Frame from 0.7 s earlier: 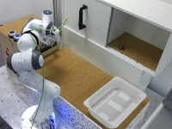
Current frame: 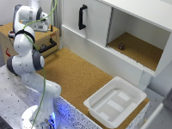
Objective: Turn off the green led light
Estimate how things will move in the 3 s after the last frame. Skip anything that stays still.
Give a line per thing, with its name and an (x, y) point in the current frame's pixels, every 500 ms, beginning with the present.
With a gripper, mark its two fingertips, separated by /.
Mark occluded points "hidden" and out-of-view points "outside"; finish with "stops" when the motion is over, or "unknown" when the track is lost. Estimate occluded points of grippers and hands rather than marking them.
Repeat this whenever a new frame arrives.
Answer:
gripper: (42, 31)/(32, 30) (33, 31)/(23, 32) (26, 33)/(22, 33) (25, 35)/(25, 35) (25, 34)/(25, 34) (25, 25)/(25, 25) (37, 27)/(34, 26)

